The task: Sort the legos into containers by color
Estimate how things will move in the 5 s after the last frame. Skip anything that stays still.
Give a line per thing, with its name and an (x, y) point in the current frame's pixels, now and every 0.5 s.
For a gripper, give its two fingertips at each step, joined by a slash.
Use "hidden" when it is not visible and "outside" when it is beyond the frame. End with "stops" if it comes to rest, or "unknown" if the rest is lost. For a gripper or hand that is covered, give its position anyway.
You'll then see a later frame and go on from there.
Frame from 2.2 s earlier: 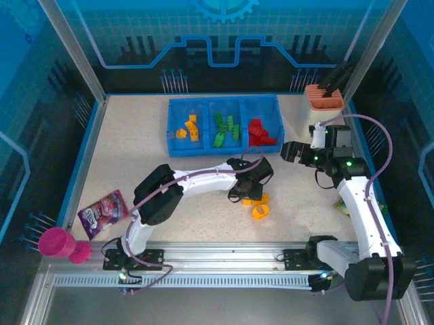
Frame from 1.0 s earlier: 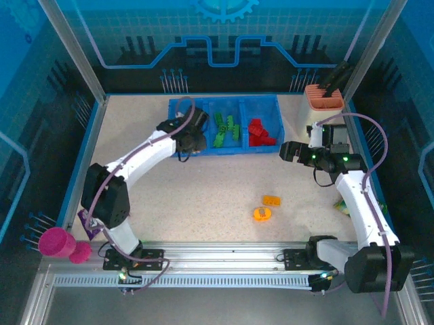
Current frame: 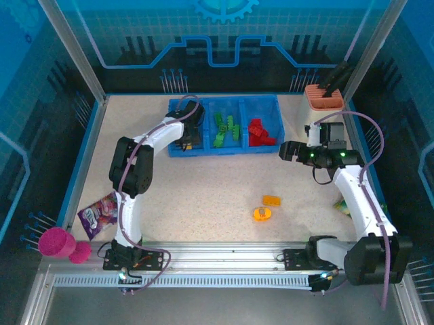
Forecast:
long yellow lego brick: (271, 200) (271, 200) (271, 200) (271, 200) hidden hidden hidden hidden hidden (198, 123) (200, 124)
robot's left gripper: (182, 142)/(191, 141) (183, 129)/(196, 129) (235, 172)/(244, 185) (268, 188)/(271, 205) (276, 190)/(278, 207) (276, 196)/(277, 203) (258, 170)/(261, 176) (197, 110)/(204, 112) (191, 122)/(197, 120) (191, 122)/(198, 119) (189, 122)/(199, 117)
robot's right gripper: (283, 150)/(305, 155) (283, 150)/(305, 154) (294, 141)/(318, 145) (296, 140)/(322, 144) (296, 141)/(321, 146) (294, 143)/(319, 147) (293, 143)/(318, 147) (292, 143)/(317, 148) stops

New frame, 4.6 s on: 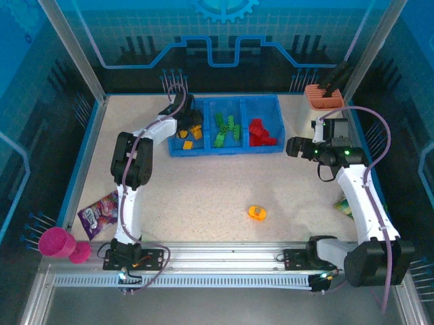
rounded yellow lego piece: (257, 213) (257, 213) (257, 213) (257, 213) (257, 213) (257, 213) (257, 214) (256, 213) (230, 192) hidden hidden
robot's left gripper: (190, 123)/(198, 119) (189, 119)/(199, 114) (206, 130)/(216, 130) (228, 187)/(243, 193) (238, 197)/(256, 205) (245, 204)/(263, 214) (247, 209)/(265, 219) (250, 209)/(263, 216) (213, 167)/(228, 171) (181, 121)/(196, 121) (178, 111)/(191, 111)
robot's right gripper: (291, 146)/(316, 150) (290, 145)/(315, 149) (287, 145)/(312, 148) (290, 144)/(315, 147) (290, 147)/(315, 150) (289, 148)/(315, 150) (288, 149)/(313, 151) (288, 149)/(312, 151) (286, 150)/(311, 152) (283, 146)/(307, 148) (283, 144)/(307, 146)

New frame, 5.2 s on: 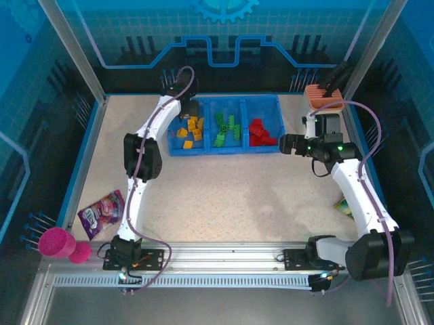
robot's left gripper: (178, 112)/(191, 112) (180, 121)/(194, 120) (180, 118)/(196, 117) (170, 94)/(190, 92) (143, 121)/(168, 120) (127, 170)/(152, 167) (142, 155)/(164, 155) (143, 149)/(165, 149) stops
robot's right gripper: (284, 143)/(308, 144) (283, 143)/(307, 144) (282, 143)/(306, 145) (277, 142)/(301, 142) (258, 144)/(281, 141) (249, 142)/(271, 135) (250, 144)/(272, 136) (273, 163)/(296, 156) (274, 161)/(296, 154) (277, 153)/(299, 148) (277, 153)/(298, 148)

